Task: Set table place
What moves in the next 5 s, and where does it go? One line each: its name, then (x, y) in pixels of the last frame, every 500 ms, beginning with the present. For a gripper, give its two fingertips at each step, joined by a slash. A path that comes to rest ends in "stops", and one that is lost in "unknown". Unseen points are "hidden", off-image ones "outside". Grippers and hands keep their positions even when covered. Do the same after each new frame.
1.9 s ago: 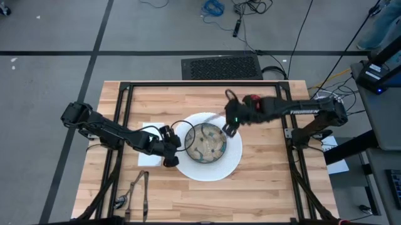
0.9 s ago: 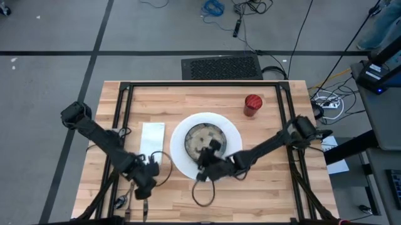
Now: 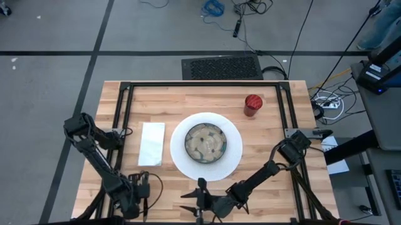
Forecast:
metal table knife: (146, 196) (152, 191) (161, 181) (163, 181) (167, 181) (177, 179) (175, 177) (177, 177) (179, 177) stops
robot's left gripper: (140, 199)/(140, 200) (154, 197)/(154, 198) (171, 187)/(170, 188) (157, 190)/(157, 190) (167, 193)/(167, 194) (181, 192)/(181, 193) (172, 173)/(172, 174) (172, 173)/(172, 174) (172, 172)/(172, 173) (171, 167)/(171, 168) (174, 170)/(174, 170)
robot's right gripper: (180, 206)/(181, 198) (180, 203)/(181, 195) (180, 197)/(181, 190) (180, 193)/(182, 186) (180, 190)/(182, 183) (182, 188)/(184, 182) (184, 186)/(186, 180) (189, 190)/(191, 183) (198, 197)/(199, 191) stops

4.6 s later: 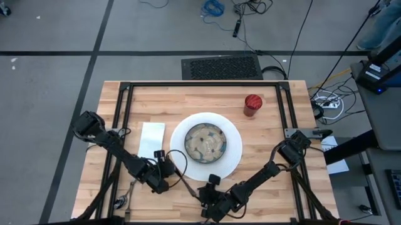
metal table knife: (180, 176) (180, 175) (179, 175) (179, 176) (179, 176) (179, 177) (179, 181) (179, 181) (180, 184) stops
robot's left gripper: (172, 169)/(172, 169) (175, 168)/(175, 168) (170, 167)/(170, 168) (171, 181)/(171, 182) (175, 171)/(175, 172) (171, 171)/(171, 171) (169, 174)/(169, 175) (169, 174)/(170, 175) (168, 184)/(168, 185) stops
robot's right gripper: (196, 197)/(198, 190) (196, 196)/(198, 190) (195, 200)/(197, 193) (196, 204)/(197, 196) (195, 200)/(197, 193) (193, 197)/(195, 191) (194, 198)/(196, 190) (195, 198)/(197, 190) (199, 193)/(201, 185) (204, 194)/(206, 186) (203, 193)/(204, 185)

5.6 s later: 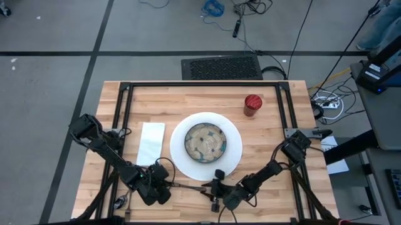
metal table knife: (180, 186) (180, 186) (183, 188) (187, 190) (190, 192) (192, 190) (193, 184) (195, 179) stops
robot's left gripper: (169, 184)/(169, 184) (170, 184)/(170, 184) (172, 187)/(172, 188) (181, 184)/(181, 185) (184, 188)/(184, 195) (186, 189)/(185, 194) (186, 190)/(186, 191) (187, 180)/(187, 180) (188, 177)/(188, 177) (188, 178)/(188, 178) (191, 180)/(191, 180)
robot's right gripper: (202, 191)/(203, 185) (203, 191)/(203, 187) (203, 191)/(203, 187) (201, 193)/(201, 189) (200, 192)/(200, 189) (198, 189)/(198, 185) (200, 185)/(199, 181) (200, 185)/(200, 176) (197, 184)/(197, 176) (197, 177)/(198, 173) (199, 177)/(199, 174)

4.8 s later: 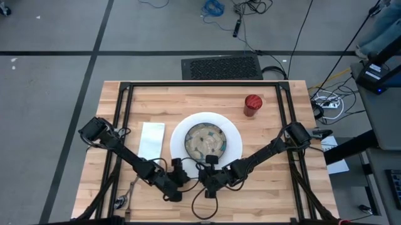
metal table knife: (197, 178) (197, 178) (197, 179) (197, 180) (196, 179) (196, 177) (205, 171) (228, 160) (251, 150) (255, 152) (254, 155)
robot's left gripper: (191, 180)/(191, 180) (191, 180)/(191, 180) (191, 180)/(191, 180) (191, 181)/(191, 181) (191, 180)/(191, 181) (192, 173)/(192, 178) (176, 161)/(177, 165) (168, 153)/(170, 157) (170, 145)/(172, 149) stops
robot's right gripper: (199, 178)/(199, 174) (199, 177)/(199, 174) (199, 181)/(199, 176) (198, 179)/(198, 179) (198, 179)/(198, 179) (197, 176)/(197, 176) (198, 172)/(198, 172) (237, 160)/(237, 160) (255, 157)/(255, 157) (273, 159)/(273, 159) (261, 159)/(261, 159)

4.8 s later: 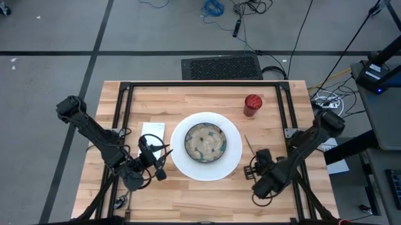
metal table knife: (255, 156) (253, 153) (251, 152) (249, 153) (247, 152) (247, 150) (248, 146) stops
robot's right gripper: (259, 164)/(259, 164) (258, 159)/(258, 159) (252, 162)/(253, 162) (250, 164)/(251, 164) (249, 166)/(250, 166) (247, 162)/(247, 162) (249, 159)/(249, 159) (250, 157)/(254, 156) (249, 150)/(253, 149) (243, 140)/(243, 140) (244, 143)/(244, 143)

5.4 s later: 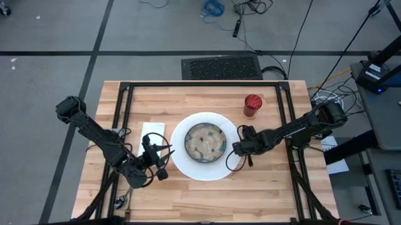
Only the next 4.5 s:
robot's left gripper: (173, 146)/(175, 150) (173, 146)/(175, 150) (173, 147)/(175, 151) (173, 147)/(175, 151) (173, 147)/(175, 151) (173, 147)/(175, 151) (174, 150)/(175, 154) (163, 164)/(163, 168) (147, 190)/(148, 193) (134, 207)/(136, 209)
robot's right gripper: (245, 142)/(245, 142) (246, 142)/(246, 142) (245, 147)/(245, 147) (247, 147)/(247, 147) (247, 156)/(247, 156) (248, 157)/(248, 157) (245, 150)/(245, 150) (225, 141)/(225, 141) (226, 141)/(226, 141) (227, 129)/(228, 129)

